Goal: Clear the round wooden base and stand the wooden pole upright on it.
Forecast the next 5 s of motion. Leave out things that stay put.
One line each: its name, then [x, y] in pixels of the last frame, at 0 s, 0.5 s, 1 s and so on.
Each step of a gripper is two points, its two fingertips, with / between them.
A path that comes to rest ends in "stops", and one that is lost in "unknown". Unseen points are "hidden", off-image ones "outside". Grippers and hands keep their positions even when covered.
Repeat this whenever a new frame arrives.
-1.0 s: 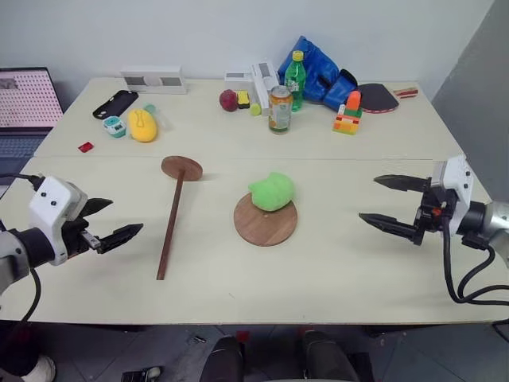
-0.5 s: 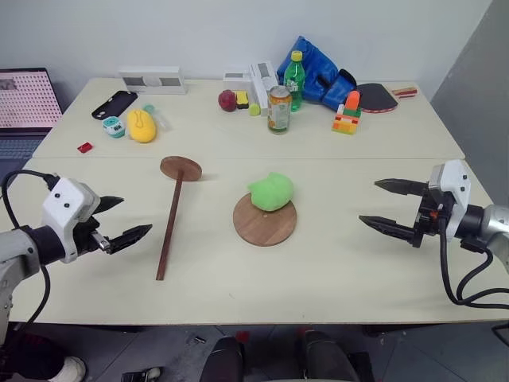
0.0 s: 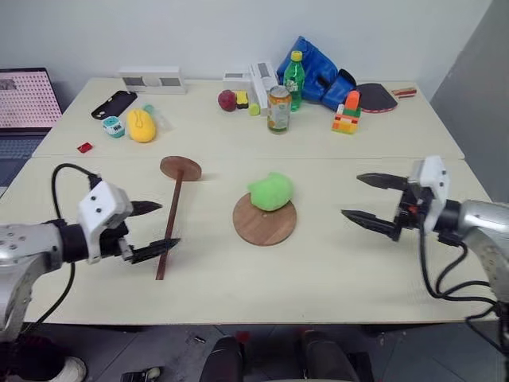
green plush toy: [271, 192] [271, 192] [267, 192] [267, 189] [288, 180] [346, 195] [405, 210] [414, 214] stops
left gripper: [163, 206]/[181, 239] [190, 201]/[204, 236] [187, 205]/[201, 240] [189, 201]/[204, 236] [214, 182]/[229, 218] [244, 170]/[259, 205] [274, 158]/[289, 192] [224, 156]/[246, 185] [145, 162]/[175, 183] [164, 184]/[184, 199] [172, 189]/[192, 203]
right gripper: [356, 177]/[341, 211] [280, 162]/[262, 192] [269, 170]/[252, 193] [270, 174]/[258, 188] [296, 166]/[282, 174] [362, 163]/[334, 171] [429, 160]/[387, 168] [390, 166]/[358, 186] [308, 181]/[294, 219] [284, 193]/[270, 232] [288, 199]/[277, 239]

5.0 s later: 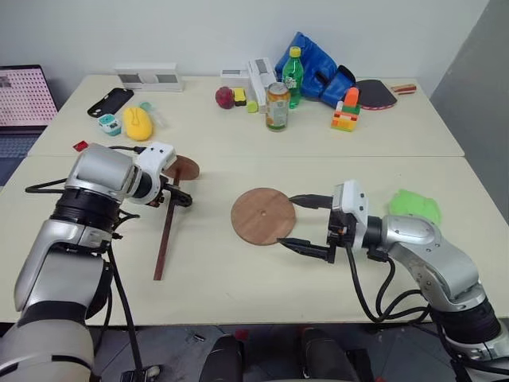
wooden pole with disc top: [175, 202] [174, 200] [172, 197] [220, 107] [240, 138] [254, 148] [258, 146] [260, 145] [262, 145] [264, 145] [259, 154]
left gripper: [172, 189]/[192, 203] [176, 190]/[191, 201] [180, 190]/[188, 198] [237, 105]/[242, 109] [258, 134]/[263, 139] [271, 142]/[276, 147] [274, 138]/[279, 143] [276, 137]/[282, 142] [278, 137]/[283, 141] [279, 137]/[285, 141] [274, 146]/[280, 150]
right gripper: [288, 199]/[277, 239] [290, 201]/[280, 241] [293, 203]/[284, 244] [303, 198]/[290, 240] [305, 214]/[293, 255] [310, 217]/[297, 254] [312, 218]/[297, 254] [312, 220]/[297, 255] [312, 222]/[297, 257] stops

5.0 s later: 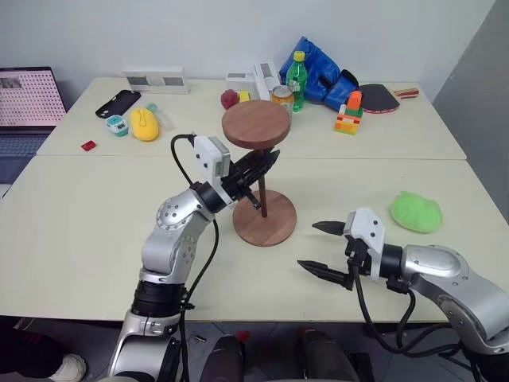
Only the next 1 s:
left gripper: [274, 146]/[280, 150] [269, 151]/[278, 158] [270, 172]/[286, 196]

